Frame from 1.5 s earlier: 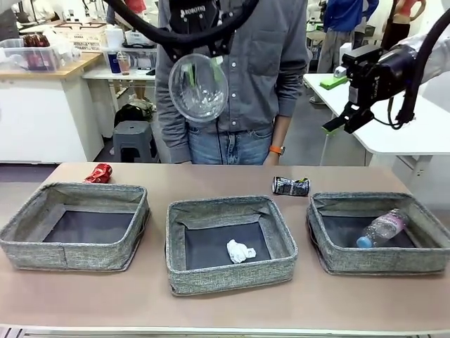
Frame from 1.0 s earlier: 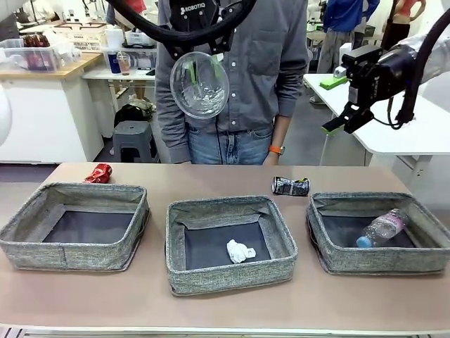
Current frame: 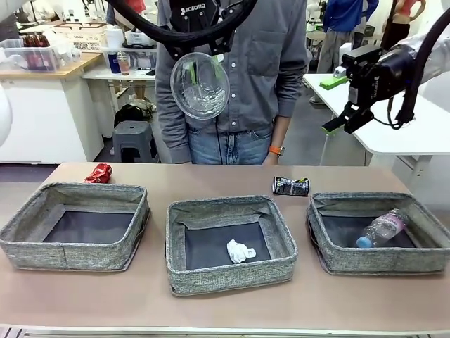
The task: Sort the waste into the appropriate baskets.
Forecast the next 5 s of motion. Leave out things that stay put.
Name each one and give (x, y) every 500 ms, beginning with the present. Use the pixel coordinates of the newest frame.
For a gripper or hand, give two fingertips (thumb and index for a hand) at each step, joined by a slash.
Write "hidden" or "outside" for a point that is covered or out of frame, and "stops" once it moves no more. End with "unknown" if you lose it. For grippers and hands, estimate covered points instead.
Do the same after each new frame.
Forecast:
clear plastic cup: (200, 86) (200, 86) (200, 86) (200, 86) (204, 85) (272, 80) (310, 122) (347, 158) (371, 176) (378, 181) (385, 183)
robot's left gripper: (219, 81)/(201, 85) (219, 81)/(201, 85) (219, 81)/(201, 85) (219, 81)/(201, 85) (221, 80)/(203, 85) (277, 66)/(258, 74) (305, 112)/(287, 116) (348, 147)/(332, 152) (370, 164)/(355, 169) (374, 169)/(360, 175) (388, 168)/(366, 177)
robot's right gripper: (326, 128)/(323, 87) (326, 128)/(323, 87) (326, 128)/(323, 87) (326, 128)/(323, 87) (326, 128)/(323, 87) (383, 117)/(385, 73) outside outside outside outside outside

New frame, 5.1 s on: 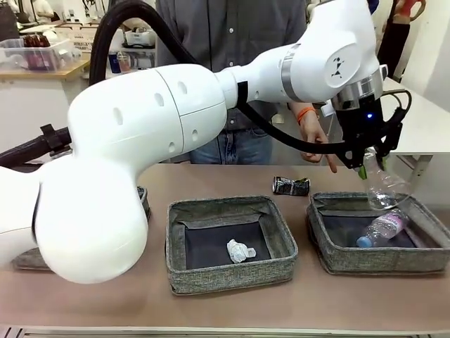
clear plastic cup: (386, 183) (375, 192) (364, 200) (354, 208) stops
robot's left gripper: (395, 161)/(358, 177) (392, 162)/(359, 176) (394, 157)/(355, 173) (380, 114)/(341, 135) (330, 41)/(291, 69) (266, 87)/(218, 100) (205, 141)/(150, 153) (172, 88)/(148, 130) (129, 82)/(127, 130) (139, 76)/(133, 123) (139, 76)/(133, 123)
robot's right gripper: outside outside outside outside outside (422, 136)/(433, 91) (415, 138)/(424, 92) (347, 126)/(352, 82) (298, 124)/(299, 83) (305, 122)/(308, 80) (305, 122)/(308, 80)

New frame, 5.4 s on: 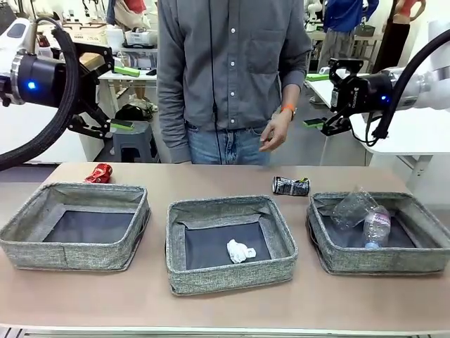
hand on the right: (261, 141)/(260, 150) (264, 144)/(276, 160) (265, 146)/(285, 165) (265, 145)/(285, 164) (265, 145)/(285, 164) (265, 144)/(284, 164) stops
robot's right gripper: (305, 122)/(308, 80) (305, 122)/(308, 80) (305, 123)/(307, 81) (300, 139)/(282, 118) (325, 179)/(302, 175) (319, 175)/(299, 172) (323, 154)/(319, 170) (314, 147)/(309, 165) (304, 157)/(303, 174) (301, 171)/(303, 188) (298, 178)/(300, 193)

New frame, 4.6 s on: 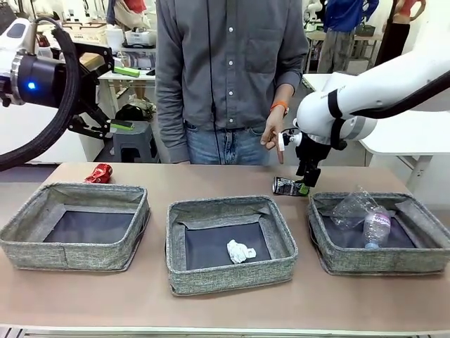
crushed black soda can: (291, 187) (291, 187) (291, 187) (291, 186) (291, 186) (302, 161) (304, 148) (292, 146) (279, 144) (237, 128) (204, 107)
hand on the right: (262, 144)/(282, 163) (261, 144)/(281, 163) (260, 144)/(280, 163) (260, 144)/(280, 163) (259, 143)/(278, 163) (253, 139)/(253, 149) outside outside outside outside outside
robot's right gripper: (300, 174)/(303, 190) (298, 177)/(300, 193) (299, 188)/(299, 189) (300, 188)/(300, 190) (299, 183)/(301, 192) (319, 158)/(319, 167) (304, 147)/(292, 152) (293, 149)/(279, 152) (291, 152)/(277, 155) (244, 149)/(225, 150) (210, 117)/(186, 114)

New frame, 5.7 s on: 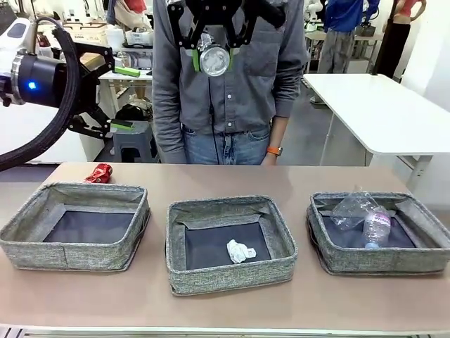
crushed black soda can: (212, 56) (212, 54) (212, 55) (212, 55) (212, 55) (212, 55) (212, 55) (206, 71) (172, 112) (129, 152) (96, 176)
hand on the left: outside outside outside outside (187, 149)/(174, 157) (149, 154)/(119, 165) stops
robot's left gripper: (138, 76)/(133, 123) (138, 76)/(133, 124) (138, 76)/(133, 124) (138, 76)/(133, 124) (138, 76)/(133, 124) (138, 76)/(133, 124) (138, 76)/(133, 124) (133, 90)/(125, 136) (50, 144)/(37, 187) outside (0, 176)/outside
robot's right gripper: (225, 70)/(199, 71) (226, 66)/(199, 67) (226, 66)/(199, 67) (226, 66)/(199, 67) (226, 66)/(199, 67) (226, 66)/(199, 67) (226, 66)/(199, 67) (223, 75)/(197, 77) (191, 117)/(171, 121) (128, 162)/(110, 167) (116, 180)/(100, 187)

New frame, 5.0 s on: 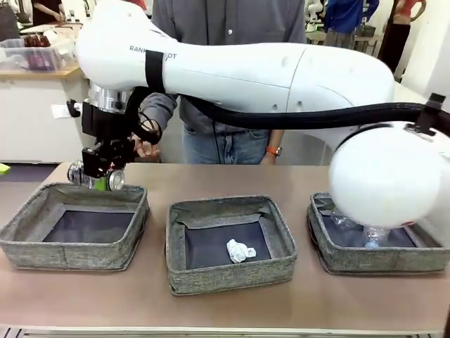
crushed black soda can: (96, 176) (97, 172) (102, 181) (99, 217) (94, 234) stops
hand on the left: (148, 154)/(118, 167) (147, 155)/(118, 167) (147, 155)/(119, 167) (151, 154)/(130, 166) (173, 153)/(169, 162) outside outside outside outside outside outside
robot's right gripper: (116, 180)/(100, 187) (119, 172)/(105, 179) (122, 168)/(99, 180) (123, 167)/(98, 180) (124, 166)/(99, 180) (149, 136)/(120, 144) (205, 124)/(170, 129) (253, 140)/(214, 136) (286, 163)/(257, 149) (313, 143)/(306, 104) (314, 149)/(306, 110)

